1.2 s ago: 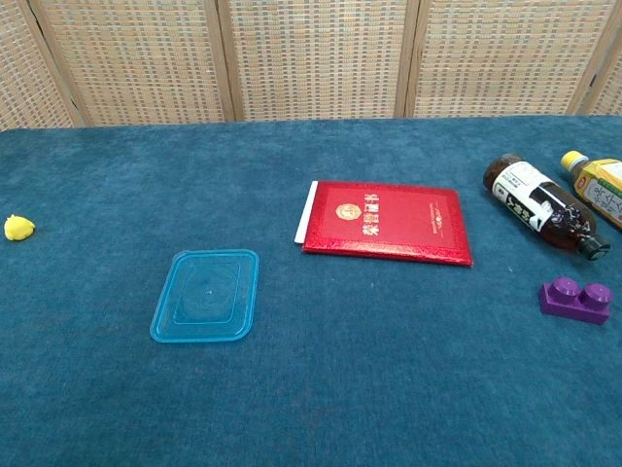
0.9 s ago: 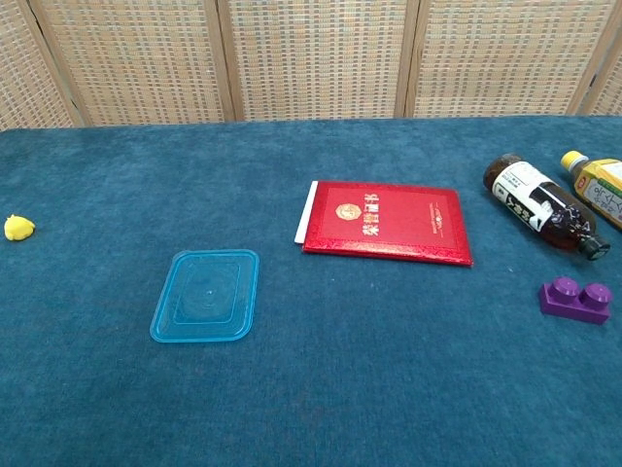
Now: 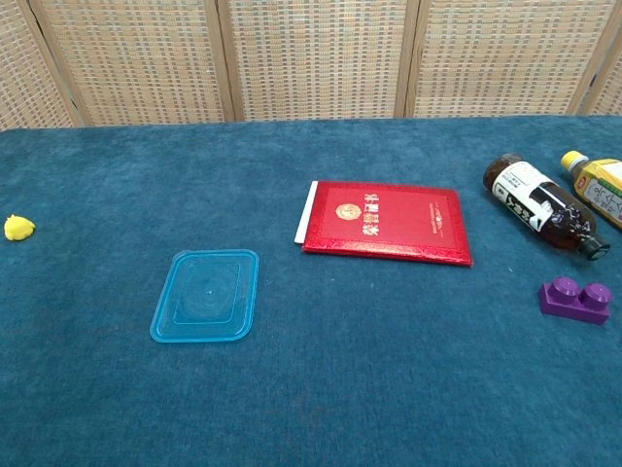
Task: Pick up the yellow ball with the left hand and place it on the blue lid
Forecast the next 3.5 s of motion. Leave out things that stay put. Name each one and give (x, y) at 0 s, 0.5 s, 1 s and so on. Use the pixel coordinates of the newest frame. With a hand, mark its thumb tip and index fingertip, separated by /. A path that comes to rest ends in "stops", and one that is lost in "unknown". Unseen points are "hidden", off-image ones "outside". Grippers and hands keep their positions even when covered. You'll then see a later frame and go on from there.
small yellow ball toy: (18, 228) (18, 228) (18, 228) (15, 223) (63, 196) (151, 234) (187, 274) (201, 280)
left robot hand: outside (5, 236)/(15, 207) (12, 238)/(20, 221) (12, 233)/(18, 215) (60, 207)/(70, 188) (143, 247)/(161, 224) (180, 287)/(196, 265) (174, 283)/(213, 218)

